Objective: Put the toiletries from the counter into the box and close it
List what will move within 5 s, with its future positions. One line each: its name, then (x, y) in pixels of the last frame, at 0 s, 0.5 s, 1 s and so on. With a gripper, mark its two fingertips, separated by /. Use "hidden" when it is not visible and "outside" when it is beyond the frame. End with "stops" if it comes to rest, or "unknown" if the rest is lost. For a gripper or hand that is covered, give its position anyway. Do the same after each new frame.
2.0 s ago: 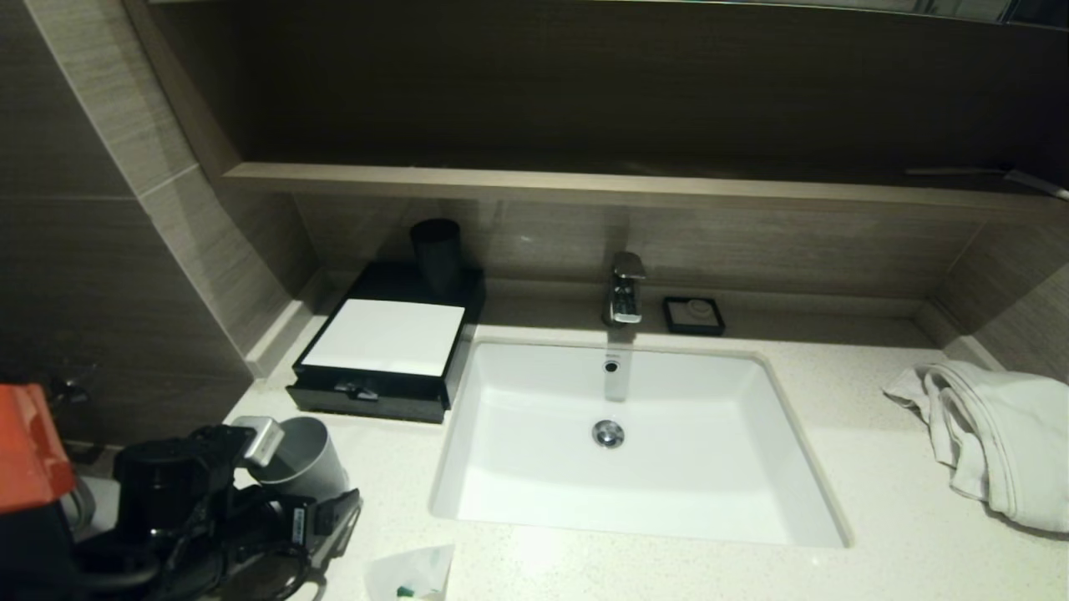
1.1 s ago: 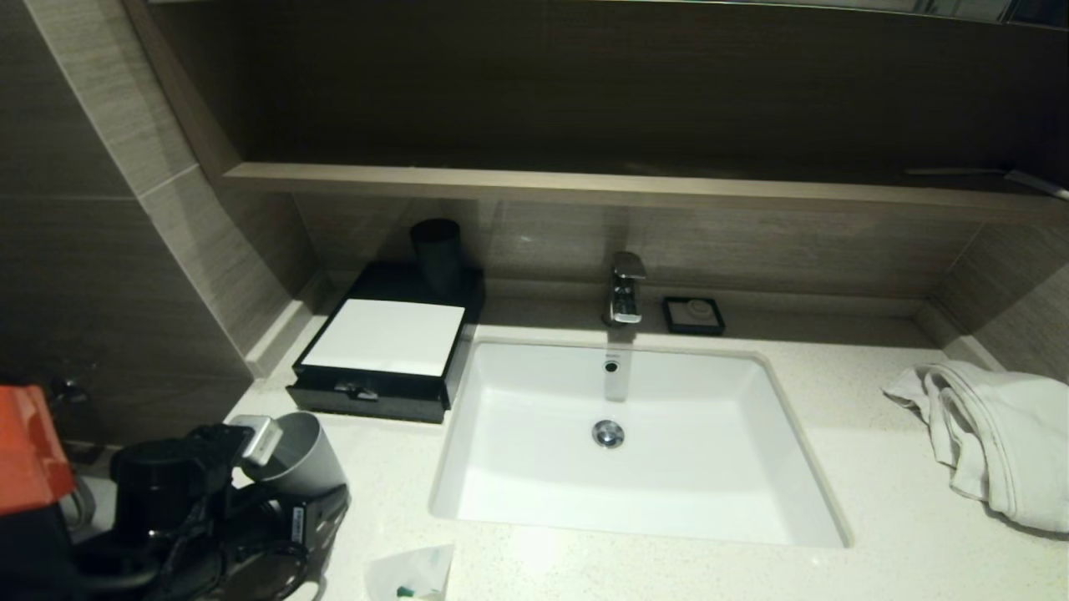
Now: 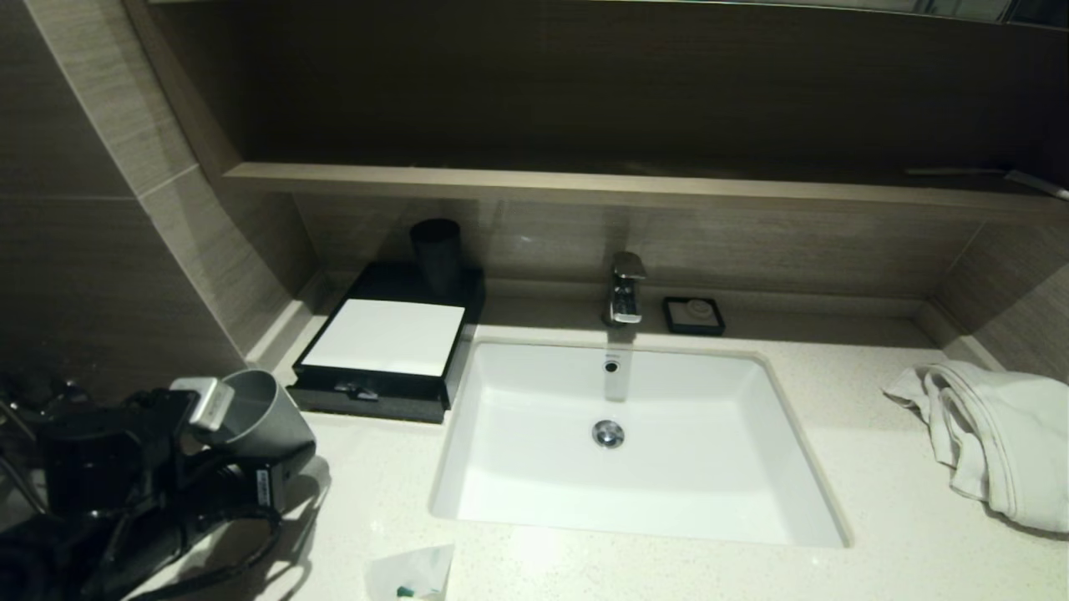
grey cup: (264, 419) (248, 360) (247, 339) (264, 329) (287, 317) (308, 306) (327, 296) (339, 290) (345, 286) (351, 275) (358, 273)
robot's left gripper: (257, 452)/(307, 453) (238, 401)/(290, 400) (237, 381)/(290, 379) (255, 368)/(306, 367) (275, 358)/(322, 358) (298, 345)/(342, 345) (313, 330)/(355, 330) (325, 321)/(365, 321) (330, 316)/(370, 316) (336, 303)/(375, 303) (345, 302)/(383, 302)

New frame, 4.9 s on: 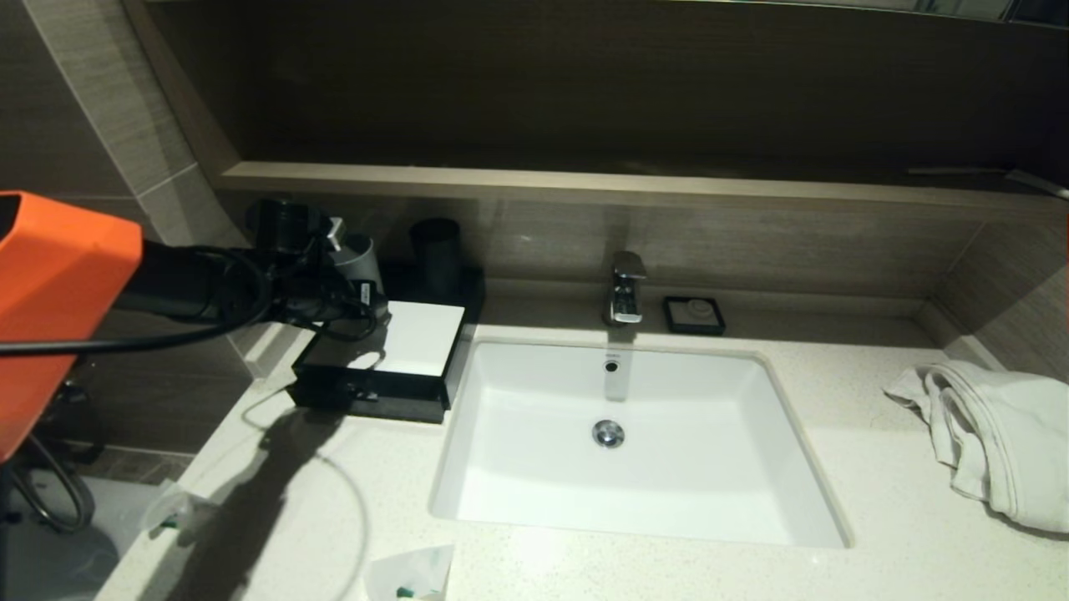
grey cup: (357, 274) (362, 268) (365, 264) (369, 261) (371, 257) (373, 255) stops
robot's left gripper: (344, 303)/(382, 304) (348, 295)/(385, 295) (353, 290)/(389, 291) (356, 287)/(393, 288) (360, 284)/(395, 285) (361, 277)/(397, 278) (363, 280)/(398, 280) stops

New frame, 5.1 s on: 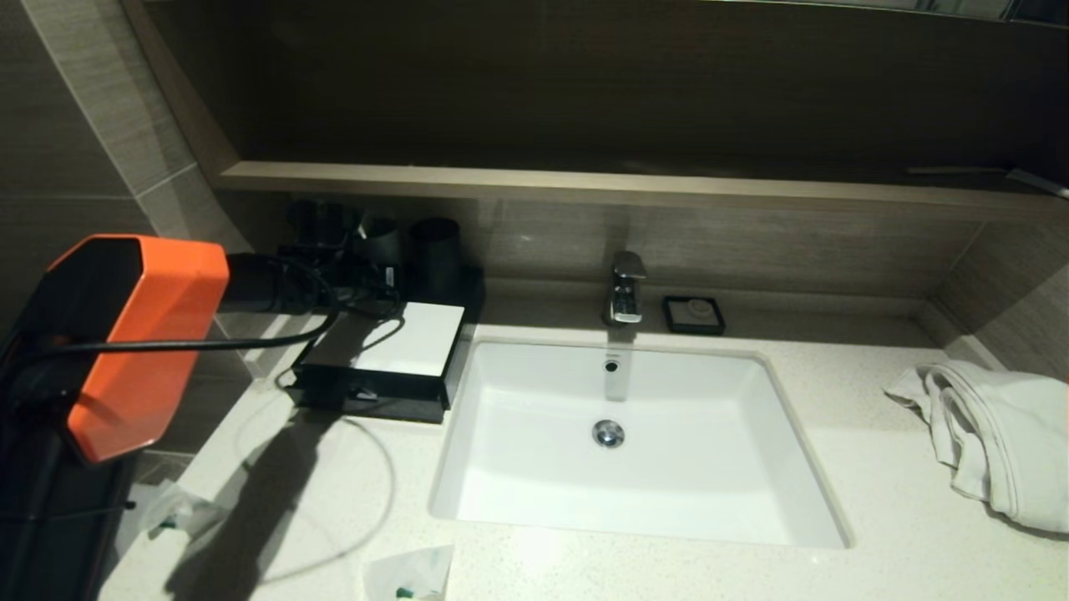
robot's left gripper: (362, 280)/(407, 281) (355, 273)/(409, 274) (347, 299)/(392, 300) (366, 296)/(368, 296) (371, 292)/(373, 292) (374, 286)/(376, 286) (377, 280)/(378, 280) (379, 281)/(380, 281) (379, 282)/(380, 282) (365, 287)/(367, 287) (330, 315)/(332, 315)

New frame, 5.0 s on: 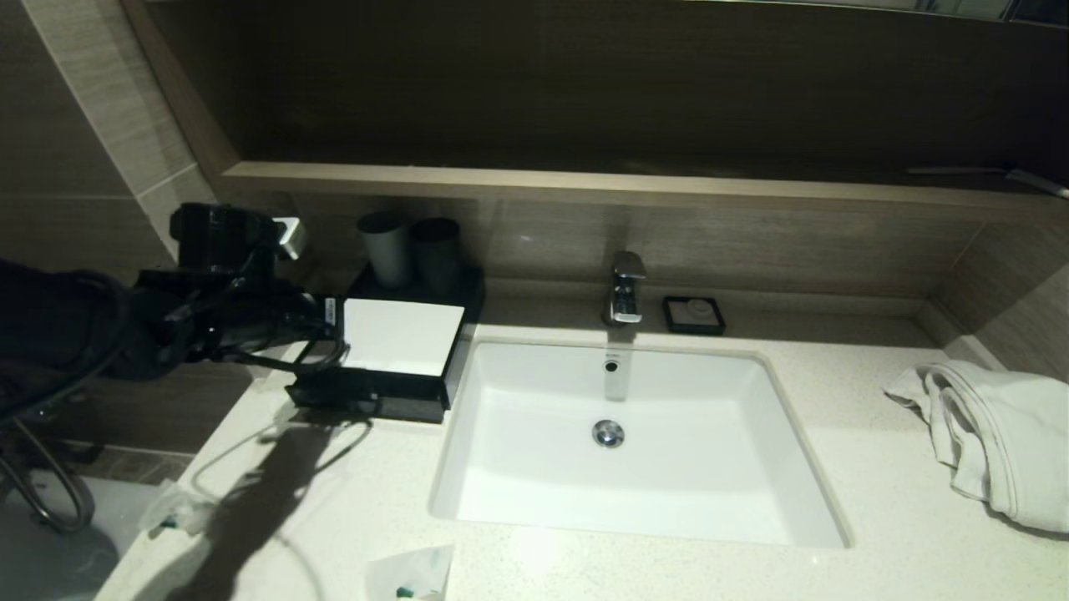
robot's left gripper: (330, 315)/(332, 315) (306, 371)/(308, 371) (306, 389)/(308, 389) (325, 399)/(327, 399) (341, 404)/(343, 404) (347, 406)/(349, 406) (349, 407)/(351, 407) (353, 405)/(355, 405) (355, 404)/(357, 404) stops

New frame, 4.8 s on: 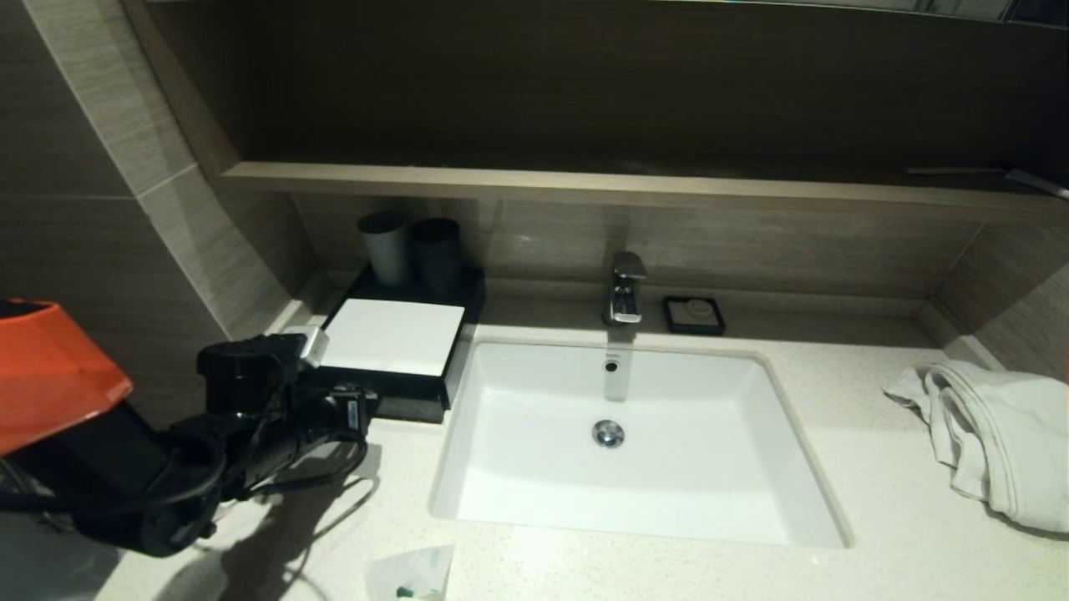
black box drawer: (382, 362) (382, 362) (382, 362) (382, 362) (382, 362) (382, 362) (382, 363) (382, 366) (380, 372) (378, 380) (375, 388)
robot's left gripper: (358, 398)/(359, 398) (360, 397)/(362, 397) (363, 395)/(365, 395) (365, 393)/(367, 393) (368, 389)/(369, 389) (368, 390)/(370, 390) (367, 393)/(369, 393) (366, 399)/(368, 399) (363, 409)/(365, 410) (360, 418)/(361, 418) (356, 422)/(358, 422)

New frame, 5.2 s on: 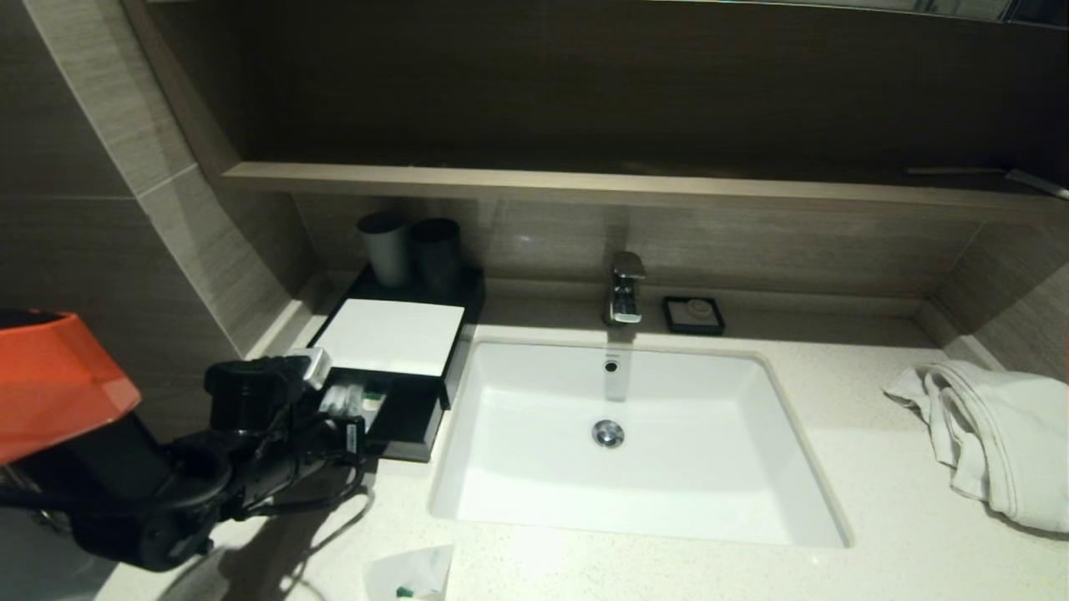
black box drawer: (374, 391) (372, 398) (371, 400) (370, 404) (368, 408) (367, 414) (365, 420) (364, 425) stops
robot's left gripper: (355, 426)/(356, 426) (350, 435)/(352, 435) (346, 438)/(348, 438) (342, 445)/(344, 445) (338, 451)/(340, 452) (333, 460)/(335, 460) (327, 468)/(329, 468) (321, 479)/(323, 479) (318, 479)/(320, 479) (320, 438)/(322, 438) (332, 435)/(334, 435)

